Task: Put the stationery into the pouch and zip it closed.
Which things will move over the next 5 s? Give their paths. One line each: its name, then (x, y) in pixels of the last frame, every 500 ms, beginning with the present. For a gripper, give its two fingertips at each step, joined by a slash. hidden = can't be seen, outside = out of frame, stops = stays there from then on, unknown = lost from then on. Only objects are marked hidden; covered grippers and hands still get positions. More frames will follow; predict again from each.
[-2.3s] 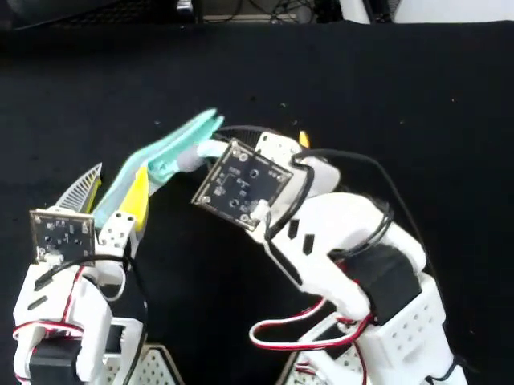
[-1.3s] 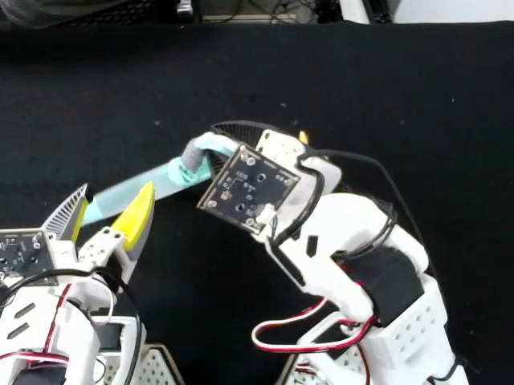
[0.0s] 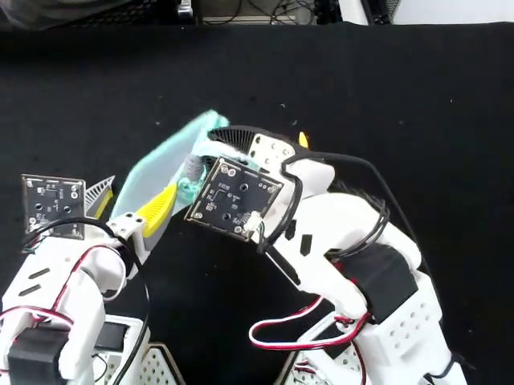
mint green mesh zipper pouch: (165, 168) (167, 176) (170, 183) (178, 171) (199, 186) (215, 212) (211, 216) (207, 220) (206, 220) (209, 213) (219, 203)
left gripper: (114, 176)/(177, 183) (106, 170)/(171, 176) (99, 164)/(166, 169) (129, 149)/(189, 161) (130, 159)/(187, 172) (97, 155)/(159, 156) (91, 151)/(152, 149) (85, 147)/(146, 142) (96, 152)/(155, 150) (130, 171)/(186, 181) (146, 183)/(199, 205)
right gripper: (202, 144)/(209, 132) (206, 132)/(213, 120) (210, 120)/(217, 107) (216, 114)/(223, 100) (211, 90)/(219, 75) (214, 90)/(223, 74) (218, 111)/(227, 95) (222, 133)/(231, 115) (213, 130)/(223, 111) (185, 89)/(195, 70) (174, 108)/(185, 91)

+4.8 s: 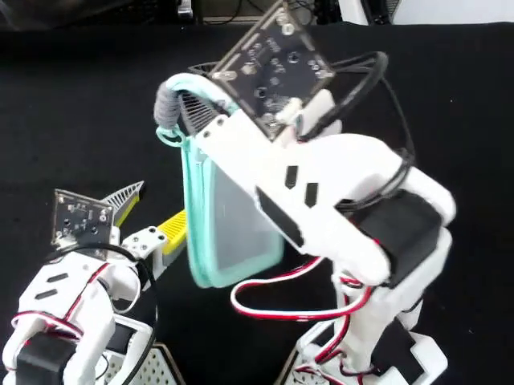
mint green mesh zipper pouch: (231, 213) (201, 189) (202, 217) (208, 230) (205, 230) (176, 211) (160, 179) (165, 178) (168, 173) (175, 173) (174, 163)
left gripper: (145, 181)/(195, 205) (149, 184)/(204, 205) (130, 193)/(192, 219) (105, 194)/(171, 217) (104, 192)/(168, 214) (107, 188)/(121, 188) (87, 168)/(98, 168) (91, 164)/(100, 164) (106, 155)/(114, 155) (120, 151)/(127, 151) (119, 146)/(126, 146)
right gripper: (177, 88)/(189, 68) (169, 139)/(178, 124) (202, 173)/(210, 160) (218, 168)/(226, 156) (220, 165)/(228, 153) (221, 162)/(228, 151) (257, 130)/(266, 119) (266, 115)/(275, 105) (279, 112)/(290, 103) (284, 112)/(295, 103) (297, 118)/(308, 107)

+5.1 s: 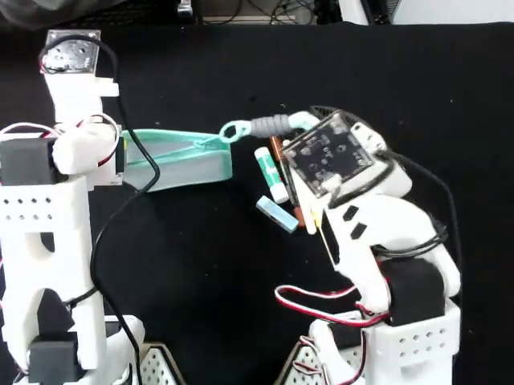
light blue eraser: (277, 214) (277, 214) (277, 214) hidden hidden (277, 214) (277, 214) (273, 219) (281, 241) (290, 262) (279, 260)
right gripper: (300, 120)/(311, 107) (283, 156)/(306, 131) (268, 205)/(303, 165) (262, 236)/(305, 193) (267, 224)/(306, 195) (274, 226)/(304, 204) (269, 224)/(295, 204) (265, 224)/(282, 211) (272, 245)/(286, 233) (279, 265)/(291, 252) (268, 263)/(280, 250)

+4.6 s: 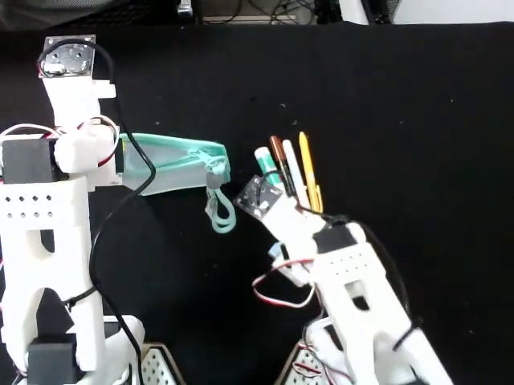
light blue eraser: (290, 261) (276, 260) hidden hidden hidden (288, 267) hidden (199, 154) (162, 144) (162, 149) (165, 156)
right gripper: (279, 264)/(291, 251) (266, 263)/(277, 249) (266, 263)/(278, 249) (267, 261)/(279, 248) (273, 263)/(284, 251) (273, 247)/(287, 233) (241, 191)/(257, 174) (175, 147)/(192, 124) (135, 139)/(152, 117) (134, 145)/(150, 124) (137, 152)/(153, 129)

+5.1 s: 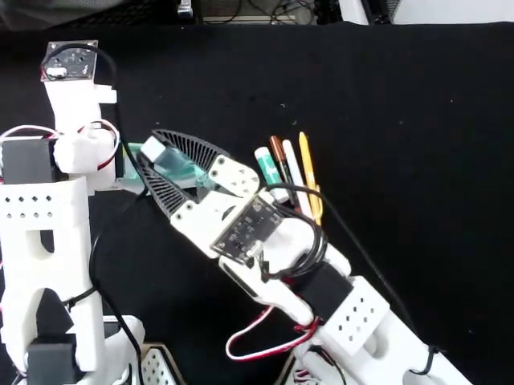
light blue eraser: (165, 157) (157, 159) (158, 162) (159, 165) (160, 166) (160, 166) (160, 166) (160, 166) (160, 166) hidden hidden
green and white glue stick: (271, 175) (271, 175) (271, 175) (271, 175) (271, 175) hidden (259, 180) (261, 203) (279, 228) (275, 227) (272, 227)
right gripper: (137, 153)/(153, 131) (129, 155)/(145, 134) (185, 134)/(214, 109) (240, 113)/(283, 83) (267, 138)/(310, 116) (263, 172)/(296, 157) (249, 177)/(265, 168) (247, 199)/(264, 189) (263, 223)/(280, 213) (261, 223)/(278, 213) (259, 223)/(276, 213)

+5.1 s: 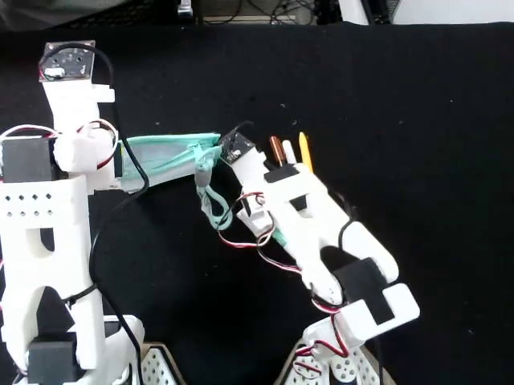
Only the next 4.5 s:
green and white glue stick: (271, 227) (278, 215) (285, 202) (249, 182) (177, 168) (158, 149) (159, 159) (159, 167) stops
right gripper: (259, 223)/(275, 213) (261, 208)/(280, 195) (263, 192)/(286, 178) (222, 176)/(247, 157) (149, 170)/(171, 145) (134, 145)/(158, 119) (148, 150)/(177, 113) (177, 155)/(209, 115) (265, 164)/(298, 146) (277, 172)/(303, 159)

